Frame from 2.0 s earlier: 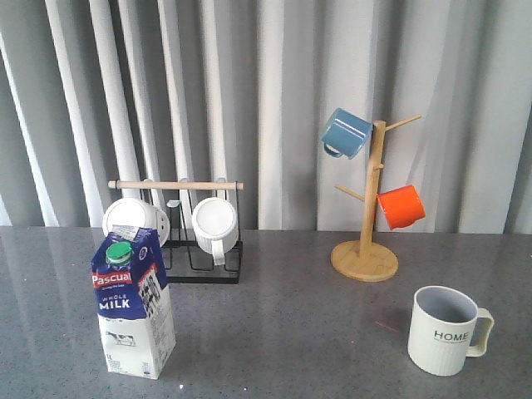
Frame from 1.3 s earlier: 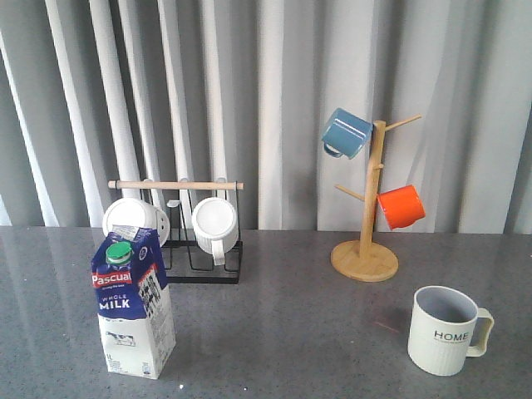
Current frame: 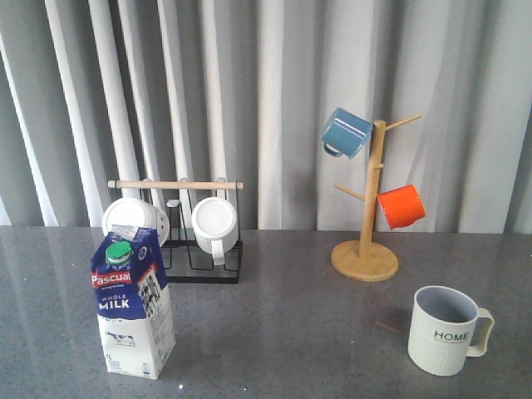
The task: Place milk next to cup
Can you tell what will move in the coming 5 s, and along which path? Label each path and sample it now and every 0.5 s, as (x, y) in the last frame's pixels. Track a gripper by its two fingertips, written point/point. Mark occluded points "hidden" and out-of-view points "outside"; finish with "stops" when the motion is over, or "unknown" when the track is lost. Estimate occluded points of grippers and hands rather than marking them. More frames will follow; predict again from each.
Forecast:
white HOME mug: (446, 330) (446, 330) (446, 330) (446, 330) (446, 330) (446, 330) (379, 323) (351, 333) (324, 344) (313, 348) (313, 348)
robot's right gripper: outside outside outside outside (505, 352)/outside (488, 330)/(527, 332) (416, 304)/(417, 304) (354, 328)/(358, 328) (349, 348)/(373, 346) (429, 300)/(457, 293) outside

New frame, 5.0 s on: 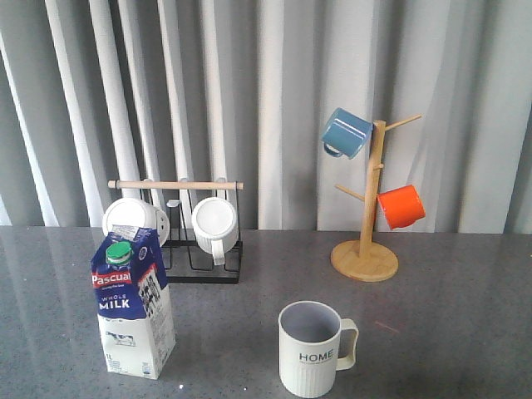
blue and white milk carton: (134, 303) (134, 303) (134, 303) (134, 303) (134, 303) (134, 303) (134, 303) (145, 255) (177, 266) (222, 303) (223, 321)
robot's left gripper: outside outside outside (65, 229)/(116, 227) (113, 268)/(158, 269) (133, 266)/(154, 266) (133, 265)/(155, 266) (123, 196)/(147, 196) (158, 225)/(187, 221) (215, 274)/(242, 273) (210, 288)/(236, 285)

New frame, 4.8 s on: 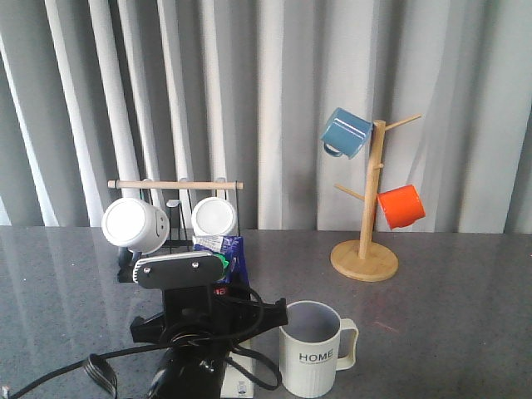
robot's left gripper: (211, 282)/(238, 279) (211, 292)/(238, 289) (215, 289)/(241, 287) (215, 289)/(241, 287) (206, 290)/(247, 286) (192, 225)/(239, 220) (121, 98)/(121, 98) (195, 142)/(195, 142) (47, 319)/(47, 319) outside outside

